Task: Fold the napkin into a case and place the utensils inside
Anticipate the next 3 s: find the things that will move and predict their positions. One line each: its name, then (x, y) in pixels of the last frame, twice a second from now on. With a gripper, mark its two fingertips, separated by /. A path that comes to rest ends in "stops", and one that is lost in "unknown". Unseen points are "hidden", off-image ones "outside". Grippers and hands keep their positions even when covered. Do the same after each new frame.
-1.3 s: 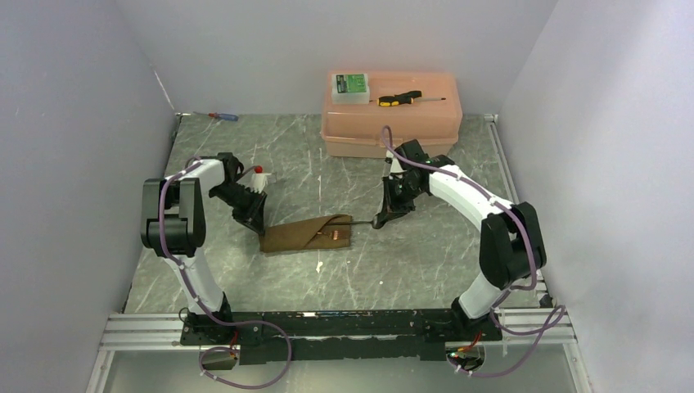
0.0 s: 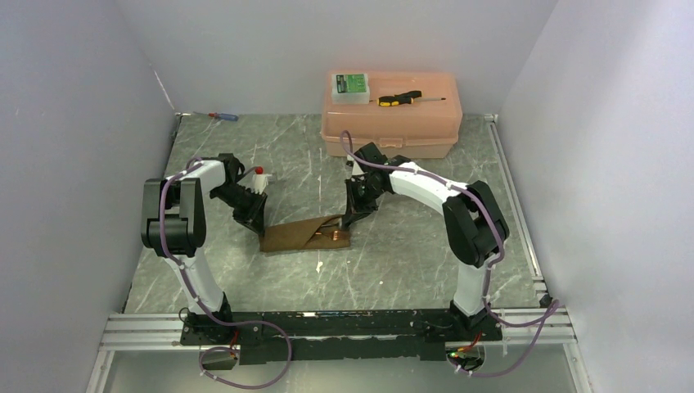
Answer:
robot's left gripper: (263, 233)/(265, 233) (263, 233)/(265, 233) (255, 231)/(272, 234) (235, 188)/(254, 194) (236, 208)/(258, 212) (232, 196)/(255, 200) (230, 194)/(254, 198)
robot's right gripper: (346, 222)/(347, 222) (337, 224)/(341, 224) (335, 218)/(356, 218) (404, 174)/(433, 181) (459, 190)/(487, 204) (452, 194)/(481, 204) (448, 191)/(478, 199)

